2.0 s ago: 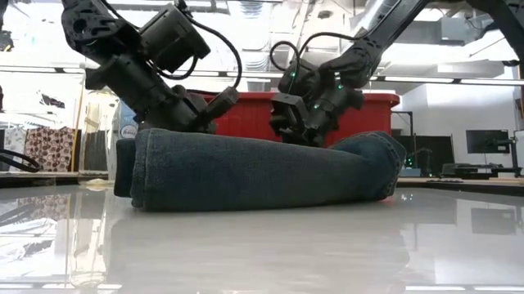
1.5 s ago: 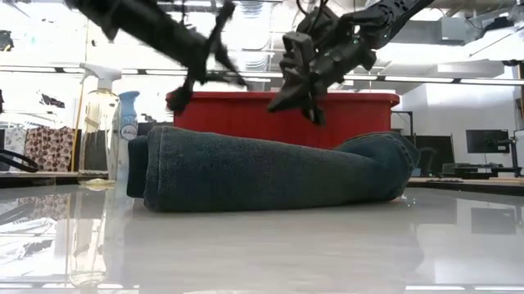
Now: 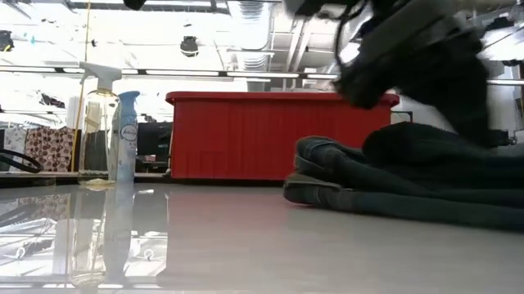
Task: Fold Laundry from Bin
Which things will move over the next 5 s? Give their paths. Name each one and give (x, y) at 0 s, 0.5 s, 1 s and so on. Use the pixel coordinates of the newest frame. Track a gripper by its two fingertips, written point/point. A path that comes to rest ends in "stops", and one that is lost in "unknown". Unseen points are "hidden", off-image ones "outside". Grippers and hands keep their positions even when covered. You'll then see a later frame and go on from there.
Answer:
folded blue jeans: (426, 180) (429, 177) (449, 178) (472, 173) (479, 163) stops
robot's left gripper: outside outside outside outside outside outside outside (223, 20)/(235, 12) (219, 12)/(231, 5) (226, 17)/(236, 11) (258, 64)/(267, 64)
robot's right gripper: (506, 163)/(507, 163) (468, 42)/(469, 43) (375, 150)/(375, 150) outside (362, 13)/(367, 18) outside (311, 12)/(322, 21) (295, 42)/(305, 48) (283, 37)/(293, 43) (288, 42)/(299, 47) (320, 34)/(331, 38)

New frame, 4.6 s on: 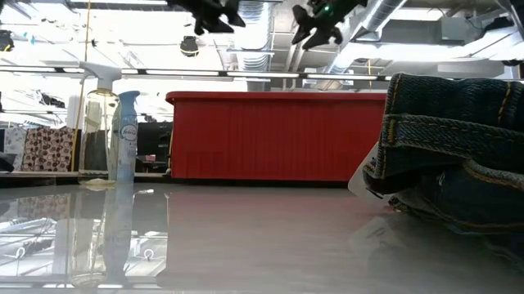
light gray shorts: hidden hidden hidden hidden hidden hidden hidden (252, 8) (208, 47) (164, 86) (146, 173)
robot's left gripper: (235, 27)/(245, 22) (259, 77)/(268, 78) (246, 133)/(255, 134) (238, 154)/(248, 154) (232, 173)/(241, 174) (242, 157)/(243, 157) (245, 79)/(245, 79) outside outside (174, 40)/(163, 24) outside
robot's right gripper: (293, 40)/(303, 44) (325, 33)/(336, 36) (329, 39)/(340, 42) (330, 40)/(341, 43) (330, 40)/(341, 43) (330, 40)/(340, 43) (335, 42)/(346, 45) (333, 41)/(344, 46) (313, 30)/(322, 39) (317, 31)/(324, 42) (326, 31)/(330, 45)

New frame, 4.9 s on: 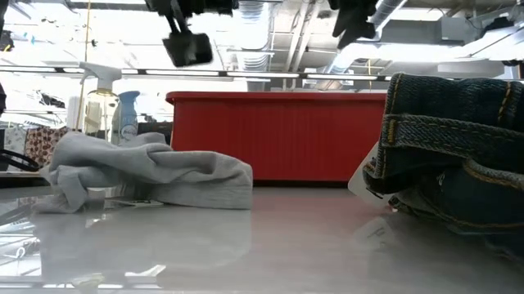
light gray shorts: (146, 173) (146, 173) (146, 173) (146, 173) (168, 150) (289, 105) (183, 148) (111, 185) (110, 184) (109, 183) (103, 175)
robot's left gripper: (176, 46)/outside outside outside outside outside outside outside (128, 34)/outside (69, 124)/(21, 105) (69, 143)/(28, 134) (26, 182)/(14, 182)
robot's right gripper: (329, 33)/(334, 45) (287, 19)/(281, 39) (221, 20)/(228, 43) (206, 171)/(224, 173) (244, 92)/(245, 93) (279, 14)/(279, 14) (211, 96)/(215, 100) (266, 93)/(267, 103) (279, 26)/(283, 42) stops

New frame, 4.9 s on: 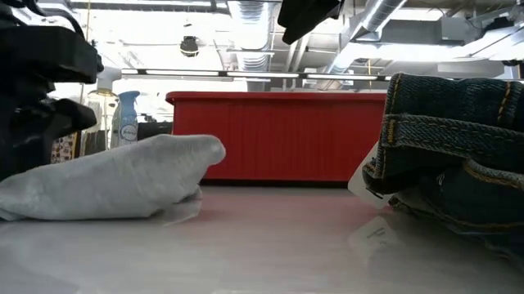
light gray shorts: (105, 180) (97, 151) (85, 146) (77, 143) (76, 143) (78, 143) (77, 144) (79, 143) (127, 116) (114, 56) (117, 50)
robot's left gripper: (35, 193)/(13, 194) (64, 80)/(63, 79) (64, 58)/(64, 58) (60, 62)/(60, 61) (62, 61)/(62, 61) (71, 61)/(70, 61) (71, 61)/(71, 61) (77, 61)/(77, 61) (101, 41)/(101, 41) outside (93, 21)/(92, 20)
robot's right gripper: (277, 26)/(282, 43) outside/(233, 25) (185, 31)/(199, 61) (166, 116)/(182, 140) (168, 136)/(183, 155) (170, 134)/(183, 155) (159, 145)/(171, 166) (160, 161)/(160, 162) (207, 75)/(207, 76) outside (240, 80)/(240, 81)

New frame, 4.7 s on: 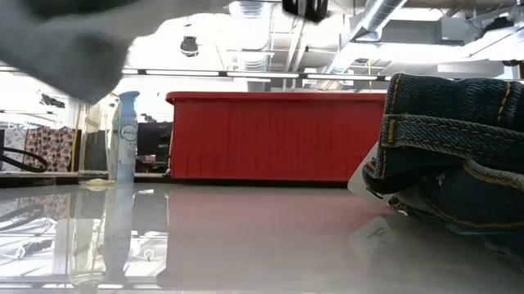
light gray shorts: (86, 29) (137, 65) (188, 101) (226, 134) (209, 149) (193, 166) (185, 185) stops
robot's left gripper: outside (133, 96)/(133, 96) (181, 87)/(181, 87) (175, 104)/(175, 104) (104, 153)/(101, 154) (136, 103)/(113, 96) (165, 143)/(157, 140) (161, 145)/(156, 145) (154, 151)/(149, 150) (149, 160)/(145, 158) (151, 159)/(148, 158)
robot's right gripper: outside (242, 105)/(242, 105) (267, 101)/(268, 101) (255, 86)/(256, 86) (219, 151)/(220, 152) (223, 75)/(221, 89) (239, 125)/(249, 128) (230, 131)/(243, 130) (213, 119)/(227, 123) (193, 100)/(212, 111) (182, 141)/(205, 144)

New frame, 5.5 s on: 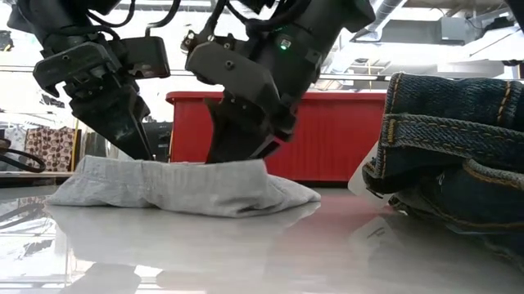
light gray shorts: (184, 187) (167, 174) (160, 173) (157, 186) (157, 186) (215, 187) (225, 186) (230, 186) (246, 184) (235, 174) (190, 216)
robot's left gripper: (152, 159)/(149, 157) (158, 156)/(156, 155) (167, 150)/(165, 149) (164, 148)/(165, 144) (160, 152)/(163, 149) (159, 153)/(163, 151) (171, 129)/(174, 125) (151, 114)/(153, 110) (150, 113)/(151, 110) (163, 102)/(165, 98) (204, 79)/(198, 73)
robot's right gripper: (200, 191)/(211, 190) (178, 147)/(181, 150) (180, 136)/(180, 148) (201, 156)/(201, 164) (230, 178)/(239, 180) (235, 176)/(246, 171) (208, 62)/(217, 77) (86, 146)/(118, 137) (155, 201)/(171, 192) (155, 179)/(156, 178) (318, 230)/(315, 230)

